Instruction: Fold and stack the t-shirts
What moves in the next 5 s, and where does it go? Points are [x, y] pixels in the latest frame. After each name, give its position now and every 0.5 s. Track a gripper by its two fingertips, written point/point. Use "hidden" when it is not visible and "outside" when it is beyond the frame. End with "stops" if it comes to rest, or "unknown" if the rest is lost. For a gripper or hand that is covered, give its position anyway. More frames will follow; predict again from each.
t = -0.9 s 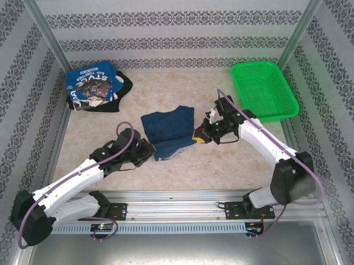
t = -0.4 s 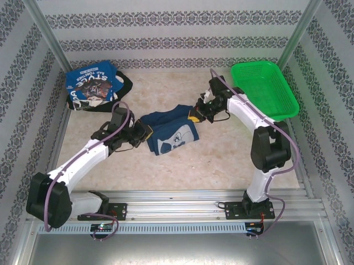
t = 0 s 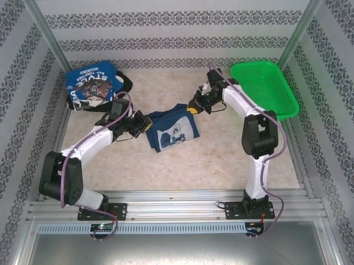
navy t-shirt with cartoon print: [171, 128] [169, 125] [169, 125] [169, 125] [169, 125] [173, 120] [178, 117] [184, 113] [185, 107] [166, 94] [141, 84]
robot's left gripper: [151, 124]/[151, 123] [146, 120]/[148, 117] [132, 109]/[141, 98] [143, 144]/[152, 133] [145, 141]/[154, 130] [145, 141]/[154, 131] [146, 141]/[155, 130] [157, 127]/[168, 118] [171, 111]/[172, 111] [151, 81]/[152, 81] [142, 71]/[142, 71]
robot's right gripper: [188, 110]/[189, 110] [183, 100]/[186, 104] [188, 94]/[194, 99] [175, 108]/[182, 110] [176, 107]/[183, 108] [185, 102]/[186, 102] [190, 99]/[199, 103] [197, 106]/[208, 111] [201, 108]/[210, 114] stops

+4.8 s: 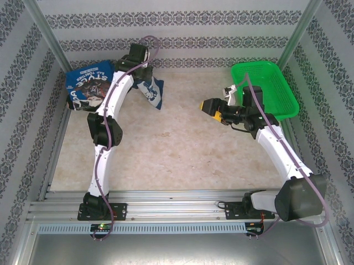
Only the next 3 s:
navy t-shirt with cartoon print: [149, 89] [127, 78] [98, 69] [85, 72] [85, 76] stops
robot's left gripper: [144, 75]/[145, 75] [127, 67]/[128, 67] [80, 53]/[81, 53] [67, 69]/[71, 67] [54, 75]/[69, 65] [89, 121]/[107, 114] [102, 129]/[120, 127]
robot's right gripper: [200, 107]/[209, 114] [198, 110]/[208, 117] [192, 109]/[202, 117] [180, 103]/[191, 111] [191, 101]/[204, 108] [231, 122]/[249, 127] [231, 123]/[249, 125]

